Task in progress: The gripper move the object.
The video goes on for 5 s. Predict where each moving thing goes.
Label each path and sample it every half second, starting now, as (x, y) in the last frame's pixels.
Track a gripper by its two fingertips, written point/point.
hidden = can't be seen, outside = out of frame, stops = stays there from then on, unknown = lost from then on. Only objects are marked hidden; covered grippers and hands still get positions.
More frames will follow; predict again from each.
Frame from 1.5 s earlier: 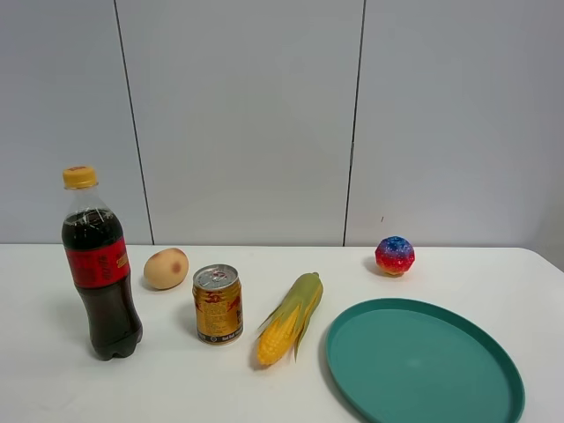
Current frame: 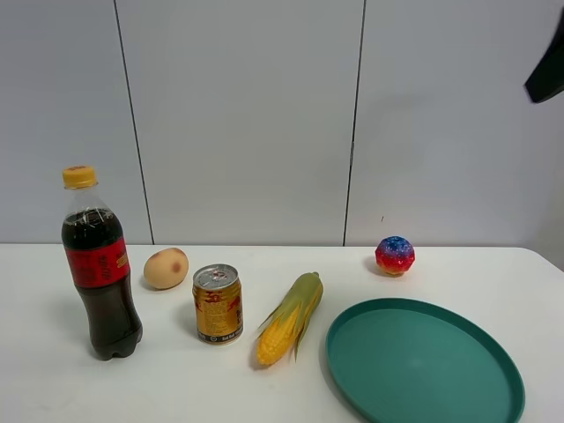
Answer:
red and blue speckled ball: (395, 256) (395, 256) (395, 256) (395, 256) (395, 256) (395, 256) (395, 256) (395, 256) (395, 255) (392, 252) (379, 230)
black robot gripper: (531, 100)/(562, 93) (477, 150)/(519, 142) (423, 200)/(475, 192) (374, 243)/(432, 235) (365, 256)/(419, 248) (361, 263)/(415, 256) (366, 268)/(420, 262) (363, 269)/(418, 263) (363, 267)/(414, 263) (366, 265)/(410, 263) (356, 245)/(395, 242)

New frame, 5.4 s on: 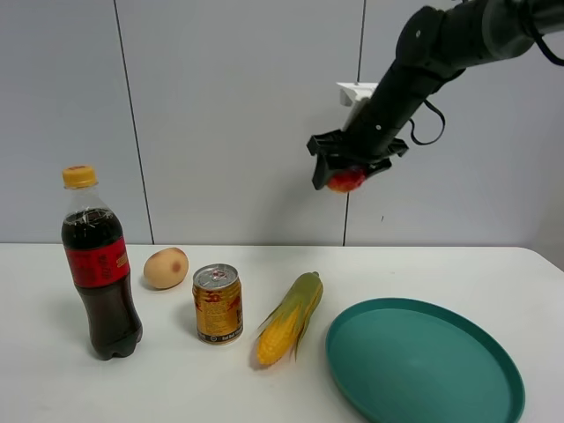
red and blue speckled ball: (345, 173) (307, 201) (268, 228) (249, 248) (251, 258) (252, 262) stops
black robot gripper: (317, 189)/(361, 178) (281, 217)/(321, 206) (244, 246)/(281, 233) (227, 266)/(262, 252) (229, 274)/(263, 261) (230, 279)/(264, 265) (230, 280)/(264, 267) (226, 282)/(268, 266) (225, 282)/(269, 265) (231, 198)/(278, 182) (239, 107)/(287, 92)

